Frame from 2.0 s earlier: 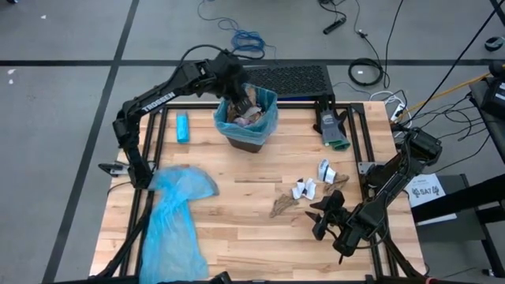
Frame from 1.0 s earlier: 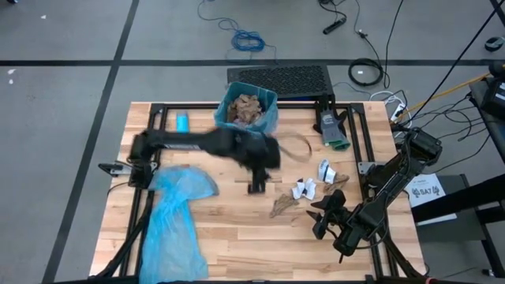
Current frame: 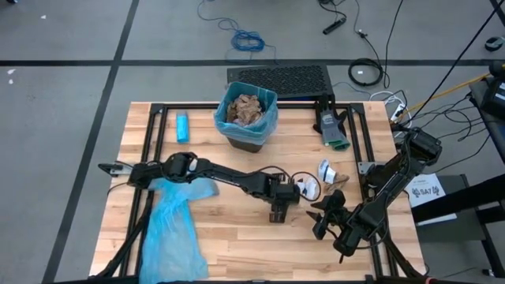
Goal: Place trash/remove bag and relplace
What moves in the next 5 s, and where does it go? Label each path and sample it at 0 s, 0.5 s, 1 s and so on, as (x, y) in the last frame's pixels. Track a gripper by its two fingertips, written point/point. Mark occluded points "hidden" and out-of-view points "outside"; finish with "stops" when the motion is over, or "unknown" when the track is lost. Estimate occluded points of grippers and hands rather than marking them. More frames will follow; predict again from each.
crumpled brown paper: hidden hidden hidden (253, 98) (250, 97) (254, 110) stops
robot's left gripper: (284, 197)/(284, 204) (281, 202)/(281, 203) (274, 153)/(274, 153) (248, 91)/(248, 91) (243, 85)/(247, 89) (240, 105)/(244, 111) (236, 134)/(239, 142) (221, 168)/(223, 175) stops
robot's right gripper: (307, 211)/(311, 205) (307, 212)/(311, 206) (307, 212)/(311, 206) (308, 211)/(312, 205) (307, 212)/(311, 206) (308, 211)/(312, 205) (307, 213)/(311, 207) (304, 205)/(308, 199) (296, 185)/(300, 179) stops

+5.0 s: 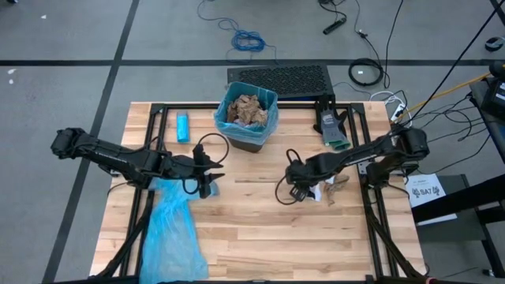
robot's left gripper: (223, 166)/(225, 174) (224, 166)/(225, 174) (224, 166)/(225, 174) (224, 166)/(225, 174) (224, 166)/(225, 174) (224, 165)/(226, 172) (225, 163)/(227, 171) (233, 166)/(234, 173) stops
robot's right gripper: (299, 185)/(303, 180) (300, 181)/(300, 181) (297, 195)/(297, 194) (297, 203)/(299, 195) (300, 201)/(302, 194) (300, 185)/(300, 185) (262, 142)/(262, 142) (244, 102)/(244, 102) (233, 103)/(236, 98) (266, 110)/(270, 104) (314, 149)/(319, 144)

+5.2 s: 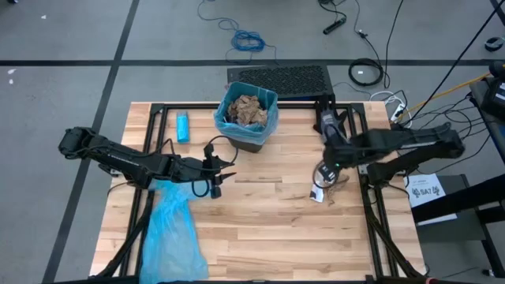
crumpled white label: (326, 171) (326, 171) (326, 171) (325, 171) (317, 171) (302, 171) (298, 171) (297, 171) (293, 174) (284, 169) (284, 134)
robot's right gripper: (327, 162)/(332, 158) (333, 178)/(342, 173) (327, 172)/(342, 170) (325, 176)/(340, 178) (315, 177)/(326, 178) (317, 175)/(317, 175) (311, 172)/(311, 172) (300, 168)/(307, 166) (296, 174)/(306, 172) (284, 170)/(284, 170) (286, 138)/(286, 138)

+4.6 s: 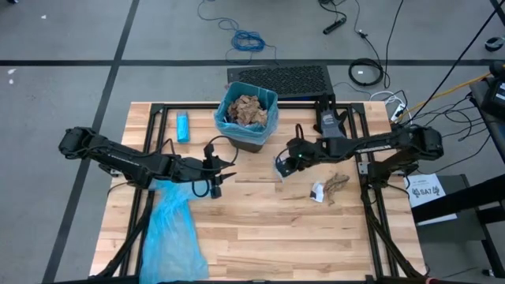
crumpled white paper: (317, 192) (317, 192) (317, 192) (317, 192) (317, 192) (317, 192) (316, 190) (316, 181) (309, 146) (268, 108) (246, 103)
crumpled white label: (282, 168) (285, 125) (271, 118) (258, 111) (253, 110) stops
robot's right gripper: (282, 166)/(282, 166) (285, 130)/(285, 130) (259, 106)/(259, 106) (250, 103)/(252, 101) (280, 111)/(285, 106) (322, 172)/(328, 169) (312, 192)/(318, 192) (313, 192)/(313, 192) (315, 150)/(315, 150) (261, 113)/(261, 113) (241, 108)/(241, 108)

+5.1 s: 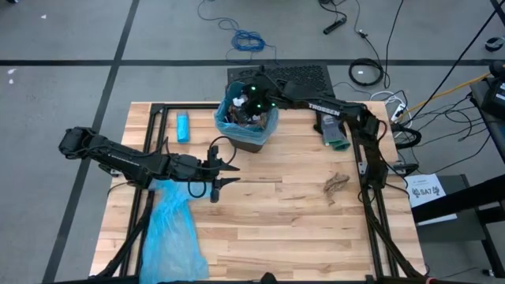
crumpled white paper: (241, 103) (243, 107) (244, 112) stops
crumpled brown paper: (335, 186) (335, 186) (335, 186) (335, 186) hidden hidden hidden hidden (267, 106) (244, 99) (244, 103)
robot's right gripper: (240, 111)/(241, 110) (240, 105)/(245, 103) (287, 116)/(293, 112) (317, 164)/(324, 160) (329, 184)/(336, 184) (328, 181)/(337, 184) (326, 182)/(327, 182) (312, 143)/(312, 143) (265, 109)/(265, 109) (247, 99)/(247, 99) (245, 103)/(250, 98)

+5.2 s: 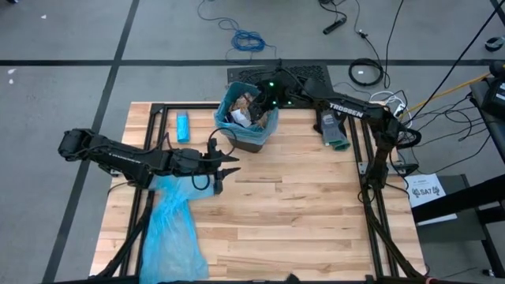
crumpled white paper: (244, 116) (244, 116) (244, 116) (244, 116) (244, 116) (244, 116) (244, 116) (244, 116) (243, 117) (245, 120) (252, 131)
crumpled white label: hidden (256, 112) (256, 112) (256, 112) (256, 112) (256, 112) (256, 112) (256, 112) (256, 112) (258, 114) (267, 123)
crumpled brown paper: (244, 104) (245, 104) (245, 104) (245, 104) (245, 104) (245, 104) (245, 104) (245, 104) (245, 105) (247, 109) (256, 120)
trash bin with blue liner: (246, 118) (246, 118) (246, 118) (246, 118) (246, 118) (246, 118) (246, 118) (246, 118) (246, 118) (249, 121) (259, 132)
robot's left gripper: (240, 160)/(241, 168) (237, 157)/(238, 165) (237, 162)/(239, 169) (236, 156)/(239, 163) (202, 141)/(205, 146) (198, 140)/(201, 144) (199, 138)/(203, 140) (202, 137)/(206, 138) (204, 138)/(209, 139) (203, 129)/(207, 129) (220, 127)/(222, 129)
robot's right gripper: (250, 104)/(256, 99) (295, 119)/(303, 114) (308, 173)/(316, 168) (291, 198)/(295, 194) (280, 182)/(283, 182) (269, 144)/(272, 145) (270, 137)/(273, 137) (267, 137)/(269, 137) (263, 134)/(263, 134) (272, 137)/(272, 137) (273, 123)/(273, 123)

